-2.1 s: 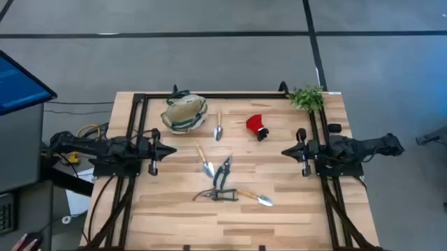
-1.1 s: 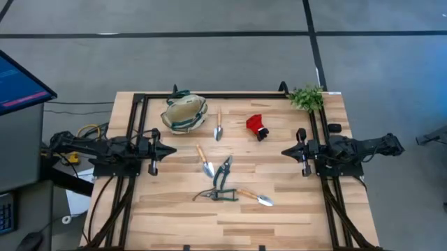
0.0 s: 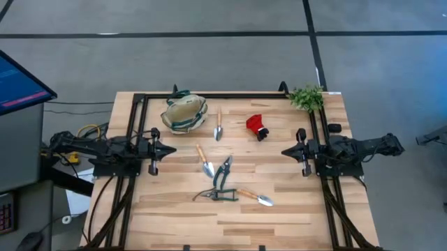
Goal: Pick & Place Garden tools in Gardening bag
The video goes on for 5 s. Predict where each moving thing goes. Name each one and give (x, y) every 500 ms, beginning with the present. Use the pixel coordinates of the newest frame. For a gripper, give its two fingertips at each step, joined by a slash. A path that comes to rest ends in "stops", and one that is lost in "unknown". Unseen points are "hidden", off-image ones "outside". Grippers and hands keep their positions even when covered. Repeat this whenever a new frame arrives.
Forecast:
robot's left gripper: (176, 150)/(176, 150) (174, 147)/(174, 147) (171, 143)/(171, 143) (170, 142)/(170, 142) (170, 142)/(170, 142) (187, 146)/(187, 146) (199, 150)/(199, 150) (207, 159)/(207, 159) (215, 167)/(216, 168) (218, 168)/(220, 172) (221, 165)/(223, 168)

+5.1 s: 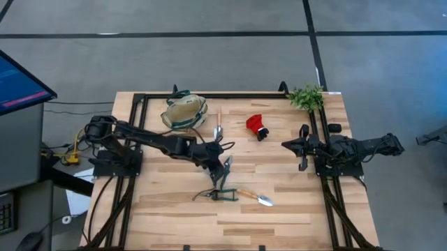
green pruning shears: (222, 172) (222, 172) (222, 172) (222, 172) (223, 172) (219, 160) (210, 130) (202, 100) (200, 86) (194, 109) (190, 112)
robot's left gripper: (222, 166)/(224, 169) (220, 167)/(222, 170) (219, 166)/(222, 171) (215, 167)/(220, 174) (218, 169)/(221, 172) (219, 169)/(220, 171) (222, 147)/(223, 149) (191, 92)/(192, 94) (192, 83)/(194, 84) (184, 102)/(186, 104) (179, 111)/(181, 112)

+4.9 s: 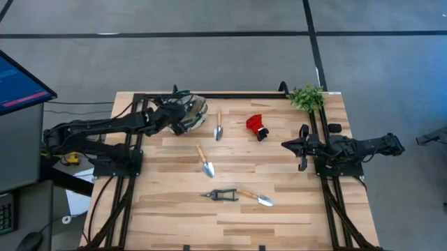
robot's left gripper: (180, 108)/(181, 110) (178, 111)/(179, 113) (179, 112)/(181, 115) (180, 110)/(182, 112) (186, 105)/(186, 105) (193, 120)/(194, 120) stops

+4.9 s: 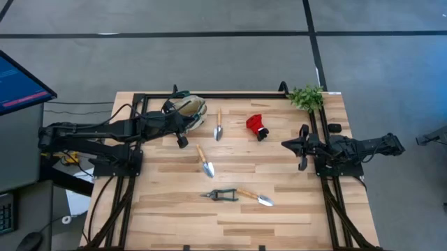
robot's left gripper: (194, 118)/(194, 119) (198, 127)/(198, 128) (208, 143)/(208, 143) (204, 145)/(204, 146) (211, 144)/(211, 144) (215, 162)/(215, 162) (220, 169)/(220, 169) (222, 167)/(222, 167) (208, 147)/(208, 147) (192, 141)/(192, 141) (192, 140)/(192, 140)
robot's right gripper: (282, 143)/(282, 143) (282, 142)/(282, 142) (282, 142)/(282, 142) (282, 142)/(282, 142) (280, 143)/(280, 143) (277, 144)/(277, 144) (277, 144)/(277, 144) (277, 142)/(277, 142) (274, 137)/(274, 137) (269, 134)/(273, 131) (262, 132)/(267, 130)

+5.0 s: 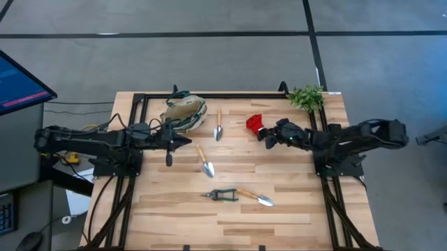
red and black glove: (257, 127) (254, 126) (243, 127) (232, 128) (221, 128) (221, 135) (222, 138) (223, 139) (223, 140) (222, 140) (205, 115)
robot's left gripper: (192, 140)/(192, 140) (192, 140)/(192, 140) (191, 138)/(191, 138) (190, 132)/(190, 132) (198, 131)/(199, 135) (205, 131)/(207, 139) (209, 132)/(210, 139) (218, 134)/(219, 141) (218, 137)/(218, 138) (216, 134)/(216, 135) (198, 111)/(198, 112)
robot's right gripper: (262, 132)/(267, 130) (259, 132)/(260, 131) (258, 128)/(258, 128) (247, 124)/(247, 124) (232, 132)/(232, 132) (231, 138)/(231, 138) (231, 139)/(231, 139) (231, 139)/(231, 139) (231, 138)/(231, 138) (239, 136)/(240, 131) (257, 130)/(258, 128)

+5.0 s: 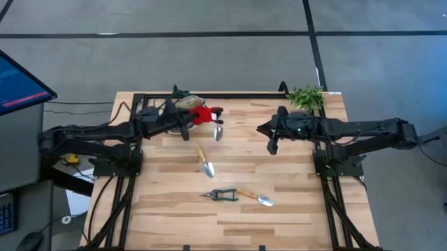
red and black glove: (205, 115) (193, 105) (185, 108) (183, 110) (183, 107) (185, 109) stops
robot's left gripper: (198, 111)/(198, 112) (185, 101)/(186, 102) (176, 106)/(176, 106) (175, 109)/(176, 110) (173, 104)/(179, 107) (176, 105)/(182, 110) (175, 110)/(182, 117) (177, 110)/(180, 114) (182, 120)/(182, 120) (184, 127)/(184, 127) (185, 129)/(185, 129)
robot's right gripper: (257, 130)/(258, 128) (264, 134)/(264, 134) (266, 134)/(266, 134) (266, 134)/(266, 134) (266, 134)/(266, 134) (266, 134)/(266, 134) (266, 134)/(266, 134) (266, 134)/(266, 134) (266, 134)/(266, 134) (256, 140)/(256, 140) (244, 143)/(244, 143)

